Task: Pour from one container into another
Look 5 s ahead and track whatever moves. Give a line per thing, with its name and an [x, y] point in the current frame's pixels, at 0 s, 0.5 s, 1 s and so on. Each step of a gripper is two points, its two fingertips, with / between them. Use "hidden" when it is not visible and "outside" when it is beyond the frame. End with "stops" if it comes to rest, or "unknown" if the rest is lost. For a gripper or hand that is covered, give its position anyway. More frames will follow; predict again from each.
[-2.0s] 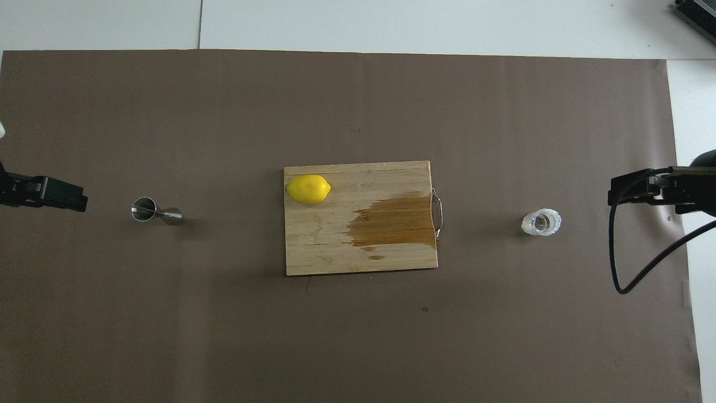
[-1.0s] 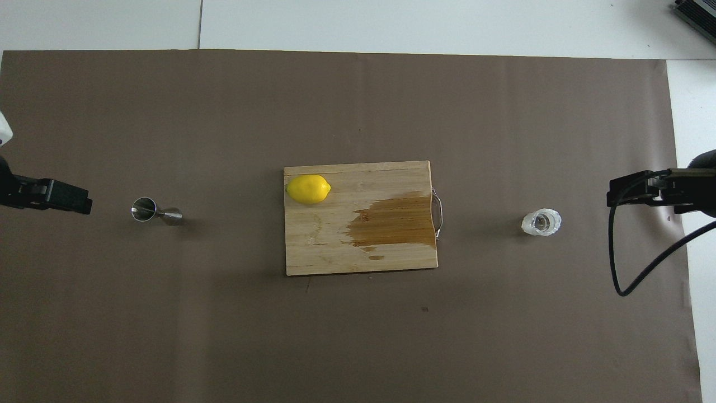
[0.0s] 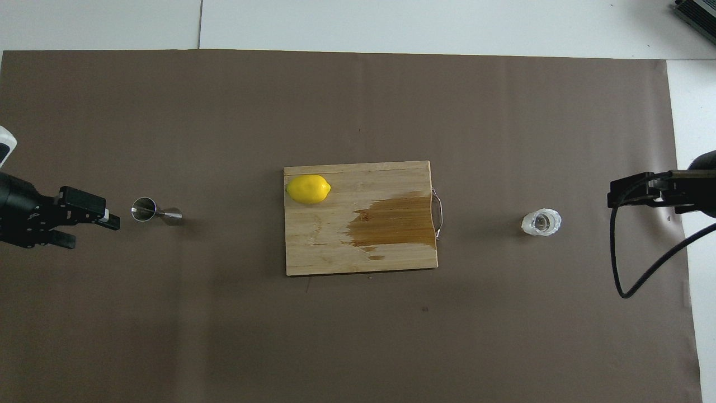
metal jigger: [156, 212] [156, 212] [156, 212] [156, 212] [156, 212] [156, 212] [156, 212] [156, 212] [156, 214] [156, 215] [178, 211]
robot's left gripper: [114, 223]/[71, 241] [137, 218]/[109, 259] [128, 196]/[114, 242] [127, 182]/[119, 226] [140, 185]/[132, 227] [152, 192]/[143, 234] [152, 194]/[143, 237] [148, 194]/[139, 237] [150, 199]/[143, 234] [152, 205]/[148, 228] [163, 201]/[157, 225]
robot's right gripper: [676, 205]/[612, 200] [665, 199]/[605, 209] [643, 190]/[604, 229] [615, 195]/[598, 244] [604, 197]/[592, 246] stops

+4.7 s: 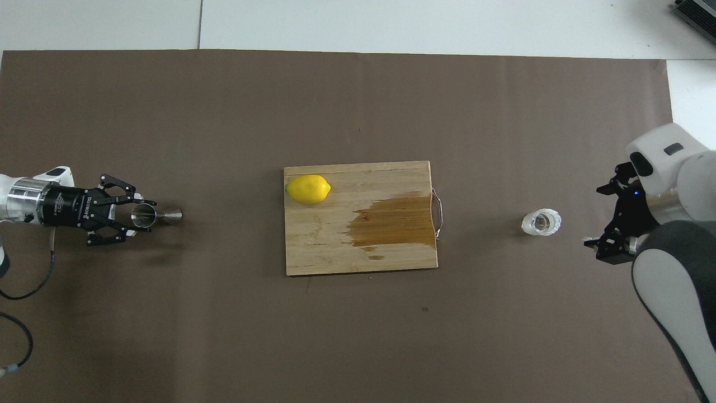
metal jigger: [156, 215] [188, 209] [220, 203] [297, 194] [377, 200] [408, 221] [410, 232] stops
robot's left gripper: [153, 205]/[148, 228] [167, 200]/[160, 224] [221, 189]/[213, 215] [303, 178]/[299, 204] [383, 183]/[384, 208] [416, 207]/[419, 231] [415, 218]/[418, 241] [410, 210]/[415, 247] [414, 200]/[419, 246] [380, 172]/[382, 223] [324, 168]/[314, 215]
robot's right gripper: [601, 192]/[590, 242] [601, 192]/[590, 242] [601, 192]/[590, 242] [596, 192]/[587, 242] [578, 191]/[579, 239] [563, 192]/[571, 235] [559, 196]/[569, 237] [547, 207]/[557, 246] [540, 209]/[547, 248] [534, 216]/[536, 236] [533, 210]/[535, 231]

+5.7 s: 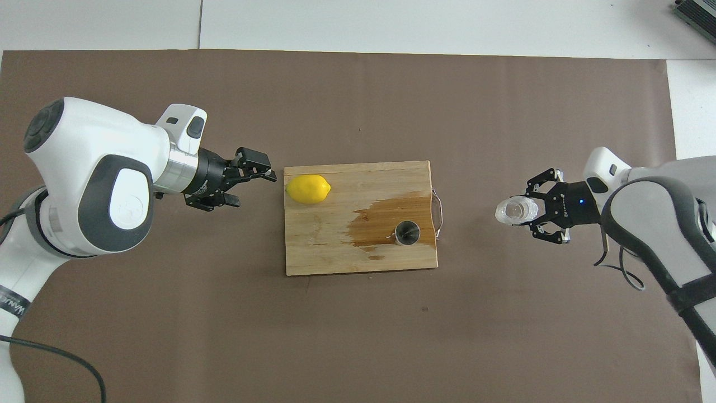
small clear glass: [517, 210] [496, 203] [470, 206] hidden hidden hidden [444, 216] [442, 218] [435, 223] stops
robot's left gripper: [271, 176]/[238, 200] [222, 156]/[176, 169] [173, 170]/[116, 179] [92, 171]/[30, 181] [110, 190]/[51, 197] [95, 220]/[33, 223] [89, 215]/[25, 218] [89, 215]/[25, 218] [87, 201]/[23, 204] stops
robot's right gripper: [511, 200]/[513, 222] [492, 193]/[494, 216] [473, 195]/[474, 218] [452, 198]/[455, 222] [445, 199]/[448, 223] [439, 205]/[443, 229] [441, 207]/[446, 230] [438, 210]/[442, 234] [434, 212]/[438, 235] stops

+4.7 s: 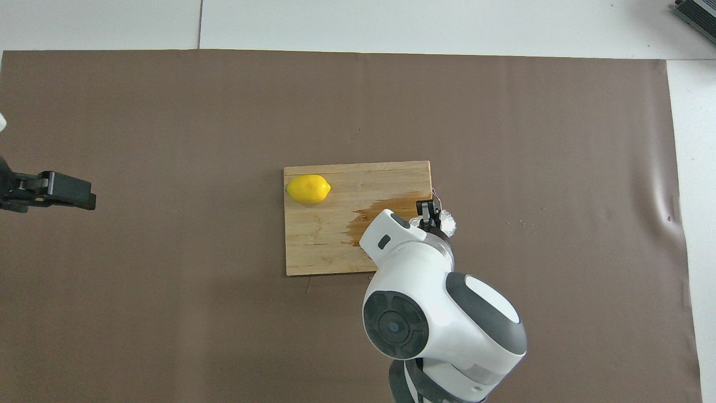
small clear glass: [434, 224] [437, 226] hidden [451, 222] [483, 220] [526, 224] [550, 233] [548, 238] stops
robot's right gripper: [435, 212]/[438, 236] [434, 218]/[434, 242] [444, 215]/[443, 238] [456, 212]/[456, 236] [485, 208]/[487, 231] [523, 213]/[525, 235] [545, 221]/[548, 242] [542, 227]/[544, 248] [548, 220]/[551, 259] [571, 201]/[572, 244] [630, 146]/[621, 196]

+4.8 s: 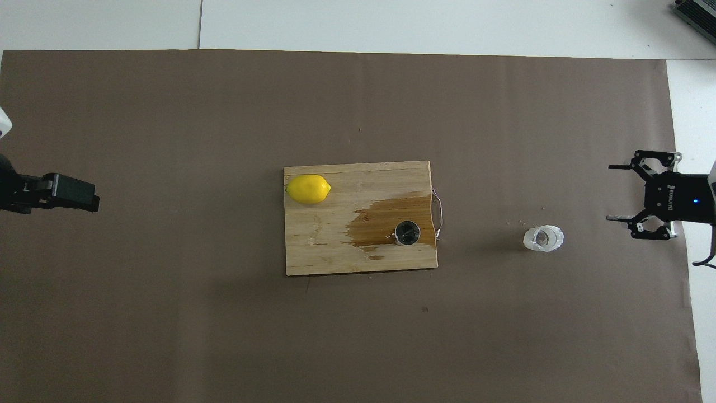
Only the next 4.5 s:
robot's right gripper: [613, 165]/[611, 212] [630, 130]/[613, 179] [599, 117]/[569, 159] [591, 104]/[549, 136] [613, 94]/[564, 113] [634, 93]/[577, 104] [647, 123]/[586, 125] [658, 162]/[595, 157] [653, 182]/[590, 180] [645, 194]/[584, 195]

